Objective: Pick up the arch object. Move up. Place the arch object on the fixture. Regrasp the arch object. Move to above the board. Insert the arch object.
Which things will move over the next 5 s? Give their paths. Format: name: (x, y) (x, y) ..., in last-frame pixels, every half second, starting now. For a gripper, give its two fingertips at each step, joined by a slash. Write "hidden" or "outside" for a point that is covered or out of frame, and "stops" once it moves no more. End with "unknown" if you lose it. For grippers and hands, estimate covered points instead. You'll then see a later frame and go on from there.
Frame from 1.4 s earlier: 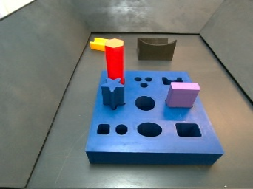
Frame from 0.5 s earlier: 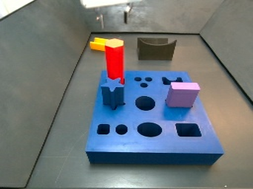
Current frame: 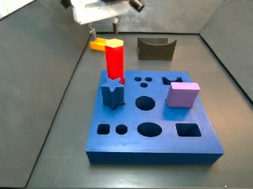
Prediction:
yellow arch block: (103, 45) (103, 45) (103, 46) (103, 46) (103, 44) (103, 39) (102, 27) (101, 13) (102, 4) (110, 7) (123, 15)
gripper: (115, 35)/(97, 40) (113, 46)/(97, 53) (113, 47)/(97, 54) (109, 48)/(102, 52) (109, 48)/(102, 51) (109, 42)/(102, 45) (109, 32)/(101, 35) (109, 17)/(100, 20) (107, 1)/(98, 3) (117, 13)/(106, 14) (129, 22)/(118, 22)

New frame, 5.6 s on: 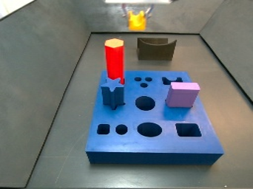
yellow arch block: (137, 21) (157, 1) (160, 1) (160, 2) (158, 20) (157, 40) (156, 42) stops
gripper: (143, 26)/(132, 26) (163, 6)/(151, 6) (168, 5)/(155, 6) (168, 5)/(155, 6) (164, 26)/(153, 25) (163, 44)/(152, 44) (167, 46)/(148, 45) (172, 33)/(148, 32) (176, 14)/(150, 13) (182, 2)/outside (181, 2)/outside

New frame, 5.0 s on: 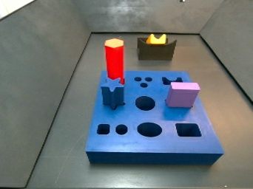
yellow arch block: (156, 43) (156, 43) (156, 43) (156, 43) (156, 43) (156, 43) (156, 43) (156, 42) (155, 41) (154, 35) (153, 18)
gripper: (181, 2)/outside (180, 2)/outside outside outside outside (173, 5)/(146, 4) (168, 25)/(144, 24) (166, 39)/(143, 39) (166, 42)/(144, 42) (161, 37)/(150, 37) (160, 17)/(149, 16)

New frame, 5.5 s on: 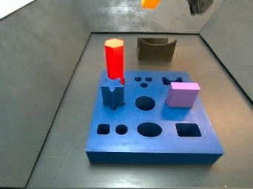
yellow arch block: (151, 1) hidden hidden hidden hidden hidden hidden hidden (168, 15) (176, 34) (180, 46)
gripper: outside outside outside outside outside outside outside outside (183, 4)/(161, 2) (186, 34)/(168, 33) (191, 44)/(175, 44)

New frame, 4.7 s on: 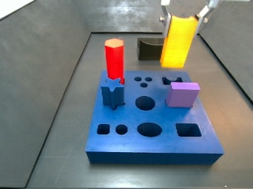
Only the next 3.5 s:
yellow arch block: (179, 41) (181, 49) (183, 58) (183, 63) (180, 64) (179, 79) (180, 80) (182, 84)
blue shape board: (150, 115) (150, 115) (150, 115) (150, 115) (150, 115) (152, 117) (152, 120) (153, 125)
red hexagonal peg: (115, 63) (115, 63) (115, 63) (115, 63) (115, 63) (118, 64) (119, 65) (119, 68)
blue star peg: (113, 94) (113, 94) (113, 94) (113, 94) (113, 94) (115, 95) (115, 97) (115, 101)
purple rectangular block: (182, 95) (182, 95) (182, 95) (182, 95) (182, 95) (185, 97) (187, 100) (189, 105)
gripper: (188, 38)/(171, 38) (196, 52)/(179, 51) (196, 57)/(180, 57) (189, 60)/(173, 59) (188, 61)/(172, 61) (186, 78)/(171, 78) (187, 81)/(172, 81) (189, 85)/(174, 85)

